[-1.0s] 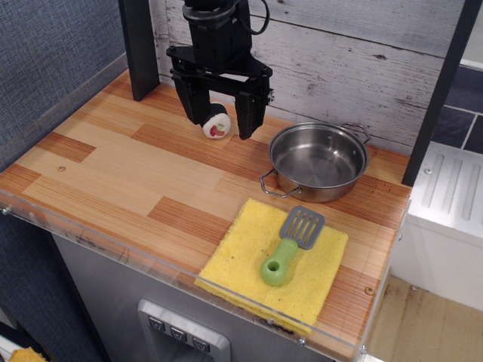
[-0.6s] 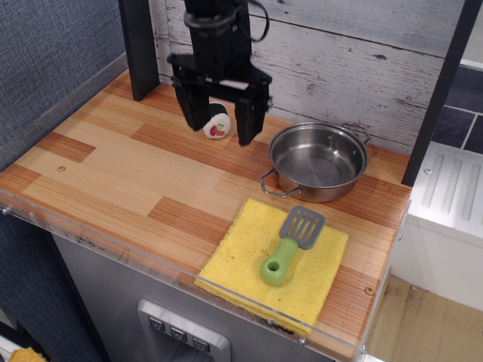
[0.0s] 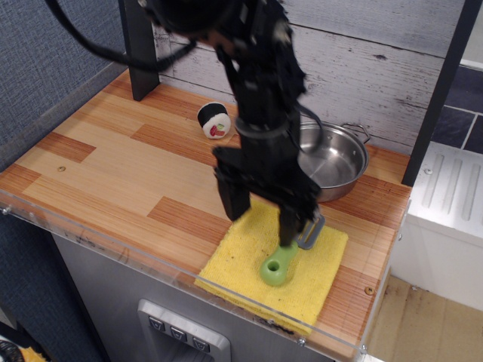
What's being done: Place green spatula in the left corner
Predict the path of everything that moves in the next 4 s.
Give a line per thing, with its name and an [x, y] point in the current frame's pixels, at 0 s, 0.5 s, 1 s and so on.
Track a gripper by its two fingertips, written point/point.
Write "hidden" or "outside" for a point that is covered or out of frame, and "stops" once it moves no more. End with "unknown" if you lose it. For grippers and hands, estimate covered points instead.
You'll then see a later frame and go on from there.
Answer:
green-handled gray spatula: [292, 245] [290, 244] [278, 241] [265, 219] [195, 141] [173, 133] [152, 126] stops
black robot gripper: [235, 219]/[288, 244] [248, 236]/[295, 264] [254, 252]/[281, 269] [241, 231]/[266, 248] [174, 155]/[198, 166] [152, 141]/[176, 150] [130, 127]/[154, 135] [153, 129]/[193, 143] [192, 135]/[239, 152]

